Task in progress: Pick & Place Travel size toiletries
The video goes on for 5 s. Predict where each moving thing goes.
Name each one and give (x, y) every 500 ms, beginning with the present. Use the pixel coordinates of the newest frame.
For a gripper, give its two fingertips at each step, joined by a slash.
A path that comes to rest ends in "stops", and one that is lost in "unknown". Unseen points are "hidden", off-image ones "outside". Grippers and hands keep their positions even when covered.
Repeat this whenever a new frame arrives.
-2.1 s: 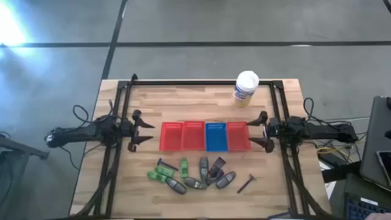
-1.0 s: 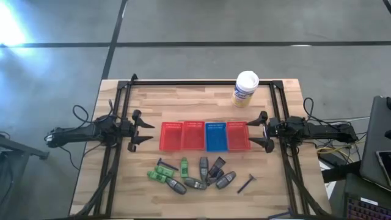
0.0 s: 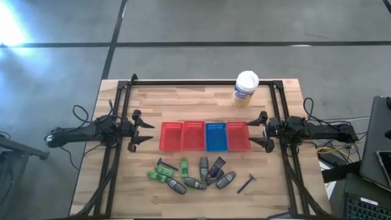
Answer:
robot's right gripper: (248, 139)/(245, 125) (248, 131)/(245, 131) (251, 120)/(246, 122) (246, 134)/(245, 135) (251, 163)/(254, 154) (252, 173)/(256, 165) (250, 186)/(260, 184) (241, 190)/(249, 191) (239, 189)/(244, 190) (239, 187)/(250, 188) (240, 183)/(249, 184)

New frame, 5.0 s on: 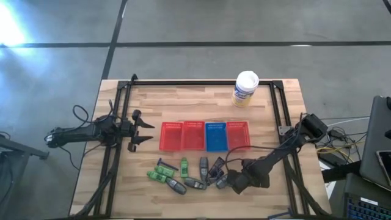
dark disposable razor: hidden hidden (245, 182) (246, 170) (243, 140) (241, 137) stops
robot's right gripper: (240, 183)/(249, 184) (242, 182)/(245, 182) (243, 181)/(244, 181) (243, 160)/(244, 160) (242, 135)/(243, 135) (239, 137)/(240, 136) (236, 136)/(240, 135) (234, 149)/(237, 143) (235, 175)/(232, 166) (230, 189)/(223, 177) (228, 189)/(222, 177)

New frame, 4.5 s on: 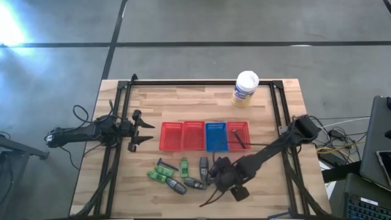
robot's left gripper: (155, 128)/(154, 137) (155, 128)/(154, 137) (155, 128)/(154, 137) (155, 128)/(154, 137) (155, 128)/(154, 137) (155, 128)/(154, 137) (153, 128)/(149, 130) (154, 125)/(150, 127) (154, 125)/(150, 127) (155, 131)/(154, 133) (157, 134)/(157, 140)
robot's right gripper: (230, 189)/(223, 177) (228, 189)/(222, 177) (231, 185)/(227, 177) (217, 145)/(223, 139) (212, 139)/(220, 136) (210, 137)/(220, 135) (209, 139)/(220, 135) (209, 144)/(221, 140) (209, 152)/(220, 150) (208, 152)/(220, 149) (204, 146)/(216, 143)

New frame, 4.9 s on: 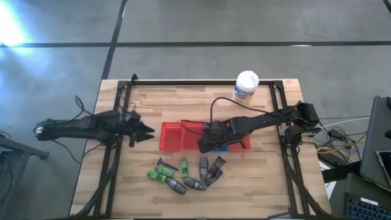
dark disposable razor: (167, 164) (167, 164) (167, 164) (167, 164) (167, 165) (169, 163) (177, 155) (181, 149) (185, 146) (187, 145) (188, 145)
robot's left gripper: (156, 132)/(156, 137) (161, 146)/(159, 154) (163, 159)/(161, 164) (165, 161)/(163, 165) (165, 164)/(164, 166) (167, 161)/(166, 163) (173, 152)/(173, 154) (180, 143)/(180, 145) (186, 143)/(186, 145) stops
robot's right gripper: (204, 147)/(217, 144) (211, 145)/(223, 141) (211, 145)/(223, 140) (211, 145)/(223, 140) (212, 145)/(222, 140) (209, 144)/(216, 140) (194, 155)/(199, 151) (191, 155)/(196, 150) (191, 155)/(196, 151) (193, 156)/(196, 153) (194, 153)/(194, 152)

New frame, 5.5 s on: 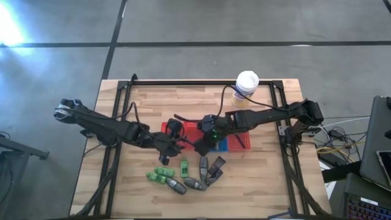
robot's left gripper: (187, 140)/(185, 146) (175, 127)/(175, 136) (168, 128)/(170, 137) (164, 129)/(166, 138) (162, 155)/(159, 163) (168, 163)/(166, 171) (170, 163)/(168, 171) (168, 168)/(165, 176) (170, 163)/(167, 171) (170, 163)/(167, 171) (167, 162)/(165, 168)
robot's right gripper: (196, 150)/(196, 150) (228, 144)/(229, 144) (237, 139)/(238, 139) (233, 142)/(239, 141) (225, 146)/(235, 140) stops

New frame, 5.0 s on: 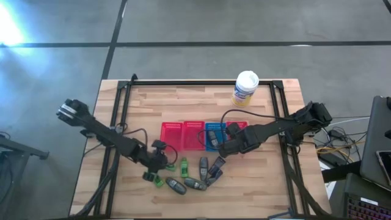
green travel bottle: (167, 166) (168, 144) (171, 137) (175, 139) stops
green travel bottle: (156, 178) (156, 178) (156, 178) (156, 178) (157, 176) (159, 173) (161, 169) (168, 137) (170, 134) (170, 137) (170, 137)
robot's left gripper: (167, 162)/(165, 168) (165, 138)/(169, 141) (169, 139)/(174, 139) (173, 152)/(177, 161) (164, 171)/(157, 182) (162, 173)/(154, 182) (158, 175)/(156, 179) (168, 138)/(171, 139) (170, 135)/(177, 135) (175, 140)/(179, 146) (173, 168)/(168, 178)
robot's right gripper: (226, 144)/(237, 138) (226, 140)/(236, 136) (227, 127)/(238, 121) (228, 127)/(239, 118) (229, 127)/(238, 119) (229, 126)/(238, 119) (229, 126)/(240, 118) (231, 121)/(240, 115) (232, 121)/(241, 114) (233, 129)/(240, 120) (235, 134)/(241, 126)

